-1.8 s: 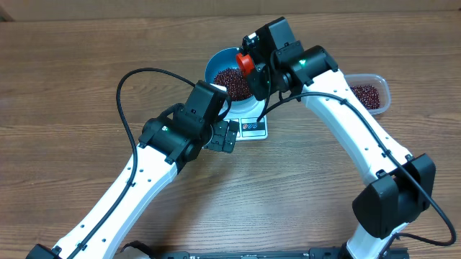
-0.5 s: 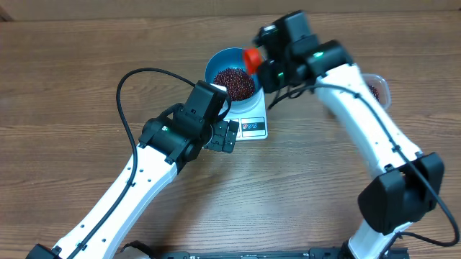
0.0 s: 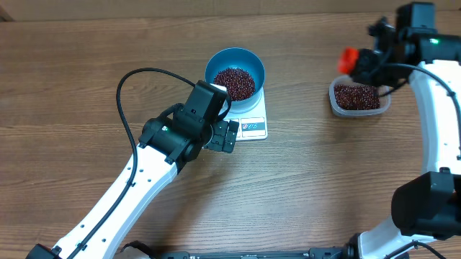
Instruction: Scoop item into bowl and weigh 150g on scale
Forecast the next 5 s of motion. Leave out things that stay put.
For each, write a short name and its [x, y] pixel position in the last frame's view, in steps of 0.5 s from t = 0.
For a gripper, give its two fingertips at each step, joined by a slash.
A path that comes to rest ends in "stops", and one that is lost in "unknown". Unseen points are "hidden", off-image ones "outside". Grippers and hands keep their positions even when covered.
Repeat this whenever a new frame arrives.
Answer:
red scoop with blue handle: [354, 63] hidden hidden [344, 91] hidden hidden hidden hidden [352, 100] [354, 98] [354, 96]
robot's right gripper: [354, 76]/[354, 76] [368, 103]/[368, 103] [356, 109]/[356, 109] [343, 109]/[343, 109] [365, 108]/[365, 108] [357, 111]/[357, 111] [342, 109]/[342, 109] [345, 109]/[345, 109] [346, 111]/[346, 111] [351, 112]/[351, 112] [359, 107]/[359, 107]

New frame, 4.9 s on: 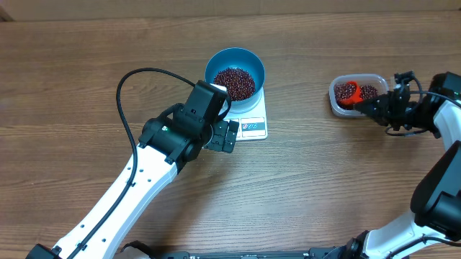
red scoop with blue handle: [355, 97] [352, 91] [348, 84] [339, 78] [305, 70] [271, 63] [260, 64] [258, 67] [258, 72] stops
robot's right gripper: [357, 107]/[357, 107] [366, 106]/[366, 106] [367, 99]/[367, 99] [342, 88]/[342, 88] [287, 67]/[287, 67] [270, 72]/[270, 72] [263, 76]/[263, 76] [263, 83]/[263, 83] stops

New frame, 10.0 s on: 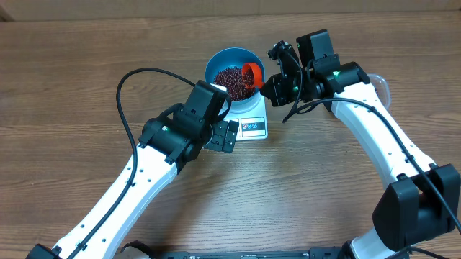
red scoop with blue handle: [256, 81] [257, 81] [257, 81] [260, 79] [301, 72] [352, 81] [366, 95] hidden hidden [359, 99] [355, 102]
robot's right gripper: [264, 91]/[264, 91] [265, 91]/[265, 91] [265, 91]/[265, 91] [267, 89]/[267, 89] [305, 82]/[305, 82] [366, 96]/[366, 96] [364, 104]/[365, 104] [365, 102]/[365, 102] [370, 102]/[370, 102] [359, 98]/[359, 98] [351, 104]/[351, 105]

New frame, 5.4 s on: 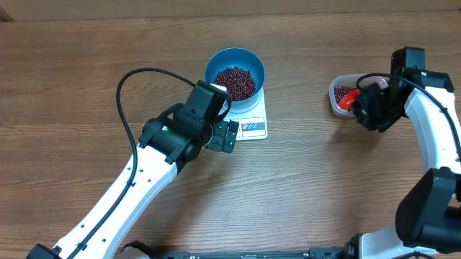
robot's right gripper: [352, 112]/[360, 122] [361, 115]/[375, 131] [358, 100]/[382, 113] [342, 112]/[383, 124] [342, 112]/[383, 124] [343, 110]/[384, 122] [353, 115]/[395, 124] [336, 143]/[373, 147] [333, 144]/[370, 144] stops

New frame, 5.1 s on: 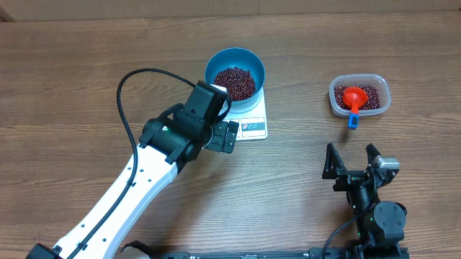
robot's left gripper: [193, 122]/[230, 132] [193, 122]/[230, 132] [193, 122]/[230, 132] [192, 124]/[228, 134] [182, 123]/[222, 134] [144, 142]/[181, 143] [134, 157]/[164, 152] [131, 154]/[159, 148] stops

